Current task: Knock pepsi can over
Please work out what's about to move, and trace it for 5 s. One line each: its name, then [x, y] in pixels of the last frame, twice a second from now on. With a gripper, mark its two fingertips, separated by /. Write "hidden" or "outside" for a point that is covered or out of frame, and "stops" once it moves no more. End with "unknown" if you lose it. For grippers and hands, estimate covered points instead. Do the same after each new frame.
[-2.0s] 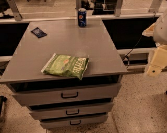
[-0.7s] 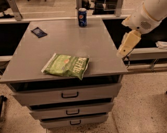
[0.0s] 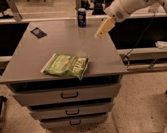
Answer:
robot gripper with yellow fingers: [97, 38]/[97, 34] [94, 38]/[95, 34] [90, 39]/[91, 35] [82, 34]/[84, 31] [76, 29]/[78, 26] [72, 24]/[74, 21] [70, 22]/[72, 19] [69, 23]/[71, 20] [69, 23]/[72, 19] [71, 22]/[73, 18] [74, 20]/[75, 17]

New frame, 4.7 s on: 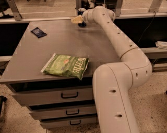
blue Pepsi can: [82, 18] [81, 18] [82, 16] [83, 14] [81, 11] [83, 20] [85, 28] [85, 34] [82, 36] [79, 37] [78, 38]
robot gripper with yellow fingers: [71, 21]/[74, 17] [75, 19]/[76, 17] [77, 17]/[78, 15] [78, 15]/[79, 13] [77, 13]/[78, 11] [80, 22]/[80, 19] [82, 31]/[82, 27] [83, 37]/[82, 33] [80, 39]/[80, 34] [78, 41]/[78, 36] [78, 44]/[77, 36]

